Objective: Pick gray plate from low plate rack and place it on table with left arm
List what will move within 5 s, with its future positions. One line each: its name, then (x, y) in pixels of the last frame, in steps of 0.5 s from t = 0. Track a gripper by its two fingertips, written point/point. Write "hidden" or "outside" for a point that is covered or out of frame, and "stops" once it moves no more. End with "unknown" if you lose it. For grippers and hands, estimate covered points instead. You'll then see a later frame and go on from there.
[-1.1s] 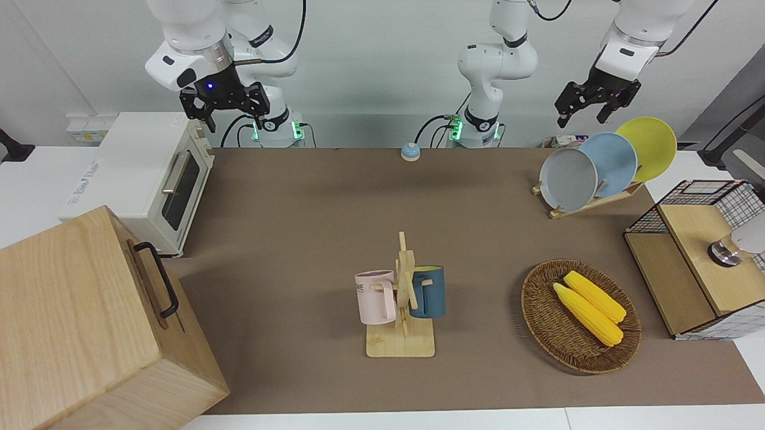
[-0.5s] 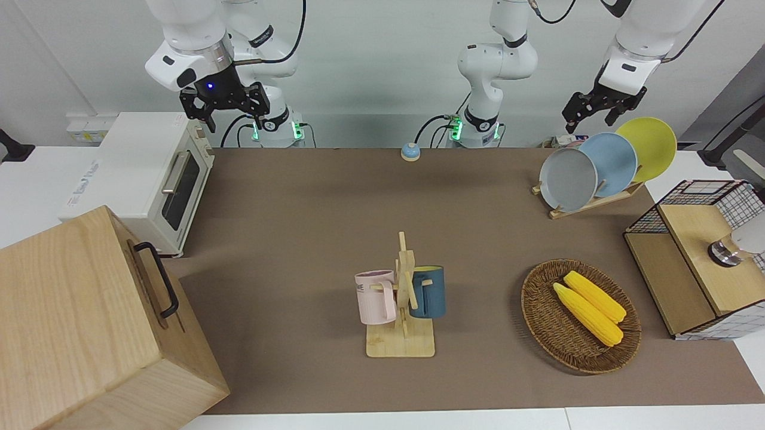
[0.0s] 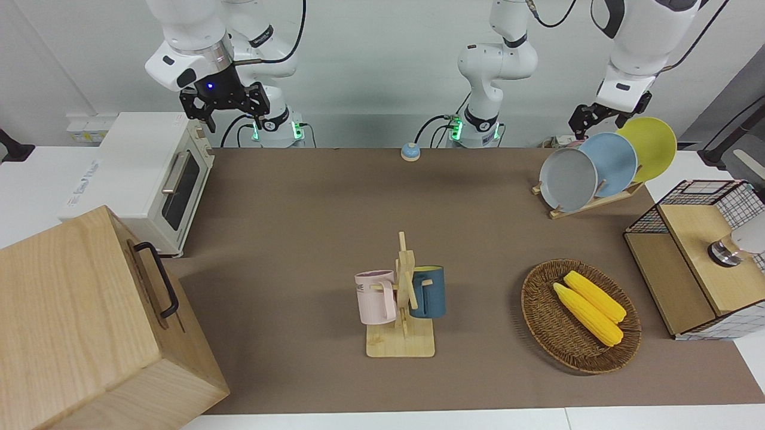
gray plate: (568, 179) (568, 179) (568, 179) (568, 179) (576, 177) (573, 171) (520, 170) (505, 177) (496, 185) (487, 193) (482, 198)
right gripper: (580, 141)/(618, 129) (584, 162)/(622, 150) (578, 168)/(597, 164) (583, 167)/(589, 167) (591, 162)/(597, 163) (590, 154)/(595, 156) (542, 156)/(545, 159) (526, 163)/(531, 166) (530, 164)/(547, 164) (534, 165)/(563, 162) (537, 166)/(573, 161)

